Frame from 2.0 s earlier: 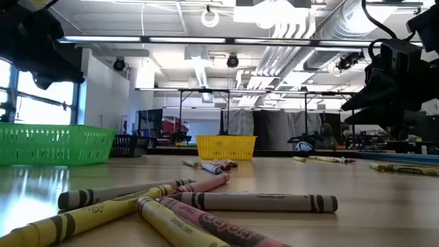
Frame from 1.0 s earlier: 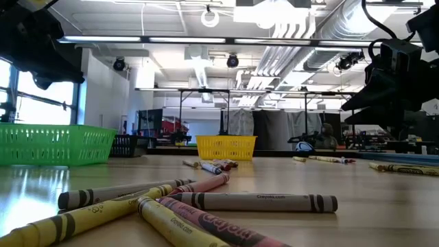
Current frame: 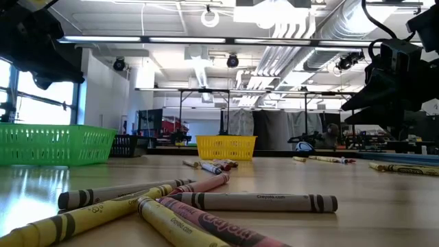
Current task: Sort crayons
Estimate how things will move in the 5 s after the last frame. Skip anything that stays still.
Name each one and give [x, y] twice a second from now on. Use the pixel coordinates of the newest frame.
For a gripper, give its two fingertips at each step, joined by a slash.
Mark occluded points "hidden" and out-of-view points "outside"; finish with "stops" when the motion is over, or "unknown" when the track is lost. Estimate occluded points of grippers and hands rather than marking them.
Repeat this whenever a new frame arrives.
robot's right gripper: [343, 110]/[345, 121] [343, 110]/[345, 121] [343, 110]/[345, 121] [343, 109]/[345, 121] [334, 107]/[338, 116] [331, 101]/[337, 112] [328, 91]/[333, 101] [314, 87]/[323, 93] [286, 118]/[296, 120] [294, 148]/[304, 147] [294, 156]/[303, 157]

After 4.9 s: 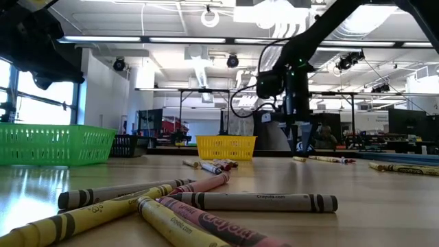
yellow crayon: [299, 159] [299, 159] [294, 159] [283, 129] [251, 131] [236, 149] hidden hidden hidden hidden hidden
robot's right gripper: [295, 153]/[304, 153] [294, 163]/[304, 163] [296, 161]/[298, 161] [277, 119]/[278, 119] [245, 124]/[246, 124] [236, 132]/[238, 133] [243, 126]/[248, 128] [303, 107]/[309, 107] [371, 124]/[378, 125] [419, 152]/[424, 153] [435, 169]/[437, 170]

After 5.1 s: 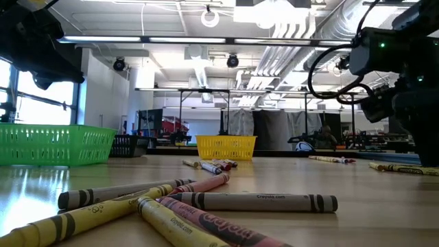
yellow crayon: [425, 169] [425, 169] [418, 156] [345, 145] [271, 133] [227, 126] hidden hidden hidden hidden hidden
robot's right gripper: [431, 172]/[433, 173] [435, 178]/[435, 178] [418, 157]/[418, 157] [313, 95]/[313, 95] [245, 104]/[245, 105] [227, 135]/[228, 135] [222, 131]/[227, 132] [232, 121]/[238, 122] [233, 138]/[239, 137] [222, 154]/[230, 154] [229, 156]/[237, 156]

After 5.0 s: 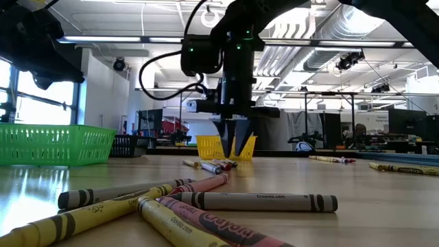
gray crayon: [230, 163] [231, 163] [233, 163] [236, 162] [228, 122] [219, 58] [217, 49] [217, 49] [217, 49] [216, 48] [213, 45]
robot's left gripper: [84, 80]/[83, 76] [84, 80]/[83, 76] [84, 80]/[83, 76] [84, 80]/[83, 76] [84, 80]/[83, 76] [84, 80]/[83, 76] [89, 78]/[89, 76] [95, 67]/[97, 64] [100, 51]/[101, 46] [100, 46]/[101, 40] [99, 44]/[101, 38]
robot's right gripper: [229, 156]/[237, 156] [231, 156]/[238, 156] [225, 170]/[232, 170] [228, 169]/[229, 169] [223, 126]/[223, 126] [217, 59]/[217, 59] [214, 49]/[215, 49] [213, 48]/[214, 48] [213, 48]/[214, 48] [213, 48]/[213, 48] [209, 45]/[209, 45]

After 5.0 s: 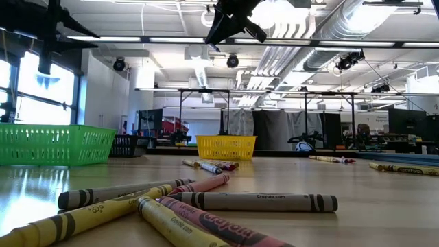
gray crayon: [213, 45] [207, 41] [199, 29] [188, 12] [145, 128] [132, 160] stops
robot's left gripper: [99, 44]/[101, 38] [108, 17]/[108, 9] [133, 8]/outside [164, 22]/[166, 15] [179, 16]/[181, 7] [173, 25]/[175, 14] [129, 63]/[130, 56] [134, 99]/[135, 94] [138, 136]/[138, 133] [140, 156]/[141, 156] [135, 166]/[136, 166]
robot's right gripper: [209, 45]/[209, 45] [207, 42]/[207, 43] [196, 27]/[197, 27] [183, 6]/[183, 7] [182, 5]/[184, 8] [212, 44]/[213, 45] [217, 95]/[218, 96] [243, 98]/[244, 98] [289, 88]/[290, 88] [288, 50]/[289, 51] [290, 41]/[290, 42]

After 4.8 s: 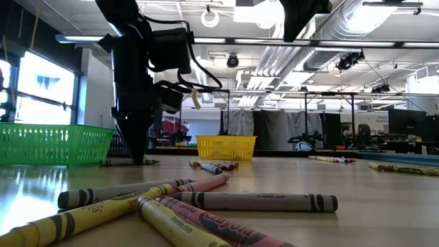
gray crayon: [130, 163] [132, 162] [169, 130] [93, 77] [64, 107] [47, 125] hidden hidden hidden hidden hidden
robot's left gripper: [136, 165]/[138, 165] [139, 164]/[139, 164] [171, 130]/[171, 130] [99, 79]/[99, 79] [56, 113]/[56, 113] [59, 122]/[59, 122] [69, 121]/[69, 120] [128, 78]/[129, 73] [137, 64]/[139, 60] [118, 76]/[119, 73] [115, 73]/[116, 71]
robot's right gripper: [289, 42]/[290, 43] [289, 41]/[290, 42] [290, 40]/[291, 41] [288, 40]/[289, 41] [277, 38]/[278, 39] [273, 37]/[274, 38] [272, 37]/[273, 37] [275, 37]/[276, 38] [292, 61]/[293, 62] [256, 97]/[257, 97] [245, 109]/[246, 110]

